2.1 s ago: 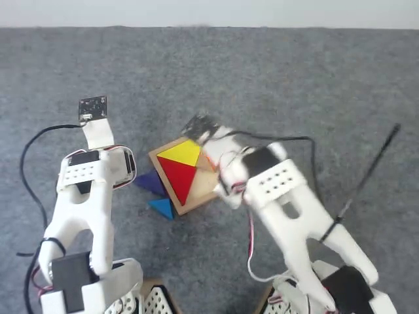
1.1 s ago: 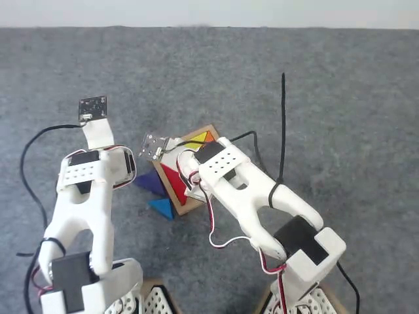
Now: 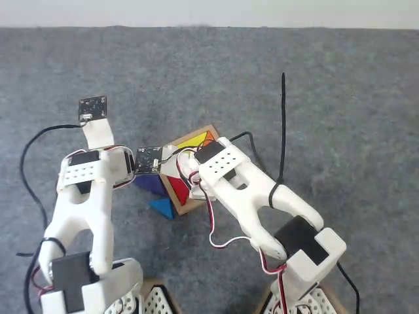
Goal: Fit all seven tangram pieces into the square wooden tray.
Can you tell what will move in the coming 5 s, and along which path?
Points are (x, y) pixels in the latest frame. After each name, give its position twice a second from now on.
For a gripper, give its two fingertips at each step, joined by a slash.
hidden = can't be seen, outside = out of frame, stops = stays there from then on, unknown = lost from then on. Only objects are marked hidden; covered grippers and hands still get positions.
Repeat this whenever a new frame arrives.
square wooden tray: (196, 169) (196, 169) (196, 169) (196, 169) (200, 170) (205, 172) (210, 174) stops
large red triangle: (179, 176) (179, 176) (179, 176) (179, 176) (182, 175) (186, 174) (190, 172) stops
large yellow triangle: (187, 150) (187, 150) (187, 150) (187, 150) (193, 151) (202, 152) (210, 154) stops
orange parallelogram: (212, 150) (212, 150) (212, 150) (212, 150) (218, 154) (225, 159) (233, 165) stops
small tan triangle: hidden hidden (204, 162) (204, 162) (209, 165) (214, 168) (220, 171) stops
green square: hidden hidden (204, 179) (204, 179) (206, 181) (209, 184) (212, 186) stops
left gripper: (113, 175)/(124, 174) (113, 175)/(124, 174) (111, 170)/(122, 169) (125, 161)/(136, 162) (132, 155)/(147, 158) (136, 150)/(155, 155) (140, 145)/(163, 152) (140, 157)/(164, 167) (138, 174)/(162, 187) (138, 187)/(161, 202) (139, 185)/(163, 201)
right gripper: (202, 190)/(206, 169) (203, 189)/(208, 167) (242, 179)/(258, 166) (261, 191)/(279, 181) (268, 197)/(286, 188) (273, 201)/(292, 193) (279, 205)/(298, 199) (280, 207)/(299, 201) stops

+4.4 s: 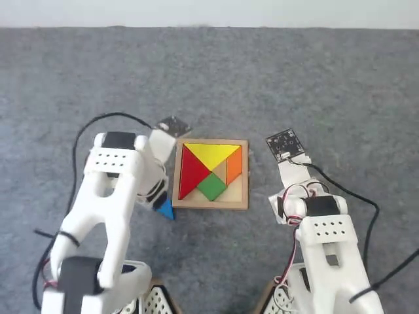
purple triangle: hidden hidden hidden hidden (143, 182) (143, 179) (143, 177) (148, 178) (151, 180) (151, 184) (151, 187)
left gripper: (137, 187)/(161, 203) (138, 185)/(163, 201) (140, 184)/(164, 199) (138, 180)/(165, 191) (133, 189)/(161, 184) (133, 185)/(161, 179) (131, 178)/(156, 169) (133, 172)/(160, 163) (139, 176)/(165, 170) (143, 176)/(163, 173) (147, 170)/(168, 172)

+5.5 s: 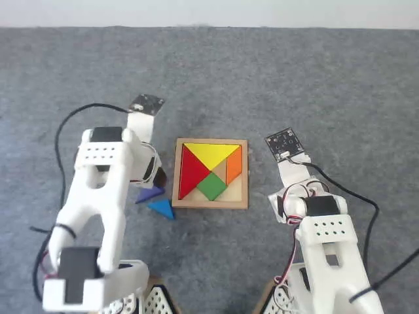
purple triangle: (151, 187) (150, 187) (150, 184) (148, 185) (146, 185) (146, 183) (160, 181) (199, 182) (222, 185) (227, 186) (231, 188)
left gripper: (139, 178)/(162, 185) (140, 187)/(167, 197) (142, 183)/(164, 191) (141, 181)/(165, 190) (140, 184)/(166, 194) (140, 184)/(159, 191) (155, 180)/(168, 184) (194, 178)/(206, 185) (217, 180)/(229, 188) (222, 181)/(234, 189) (226, 181)/(239, 190)

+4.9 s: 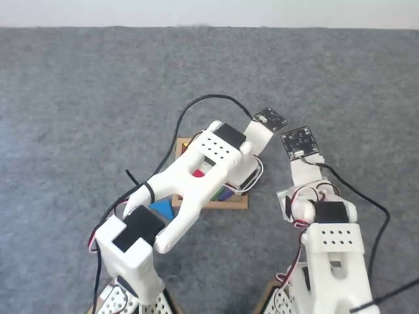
small blue triangle: (163, 208) (163, 208) (163, 208) (163, 208) (163, 208) (163, 208) (163, 209) (164, 209) (158, 215) (145, 208) (144, 207)
left gripper: (226, 181)/(238, 190) (228, 182)/(240, 192) (229, 183)/(243, 194) (225, 181)/(242, 193) (211, 173)/(228, 184) (190, 174)/(208, 184) (171, 184)/(190, 194) (151, 194)/(172, 205) (148, 205)/(170, 217) (124, 183)/(141, 189) (129, 189)/(145, 203)

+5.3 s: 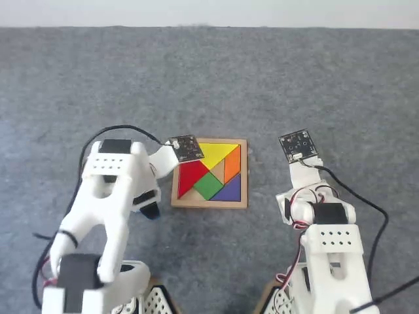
small blue triangle: (146, 207) (141, 200) (137, 192) (146, 189) (175, 191) (198, 193) (199, 192) (199, 190) (200, 190) (194, 195) (194, 195)
left gripper: (138, 198)/(153, 218) (135, 192)/(148, 208) (133, 185)/(144, 198) (143, 182)/(150, 193) (172, 184)/(174, 196) (196, 185)/(194, 198) (195, 183)/(197, 195) (194, 180)/(200, 192) (192, 178)/(201, 189) (181, 181)/(190, 191) (179, 192)/(188, 199)

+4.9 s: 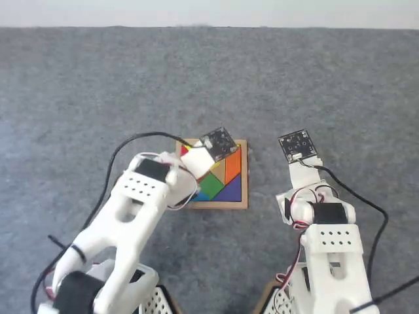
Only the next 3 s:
left gripper: (179, 190)/(187, 198) (182, 197)/(189, 204) (182, 197)/(189, 205) (173, 189)/(181, 196) (149, 170)/(160, 173) (133, 166)/(143, 166) (107, 171)/(117, 171)
right gripper: (286, 209)/(305, 204) (286, 209)/(305, 204) (286, 209)/(305, 204) (286, 209)/(305, 204) (287, 205)/(305, 200) (294, 197)/(311, 193) (321, 196)/(338, 195)

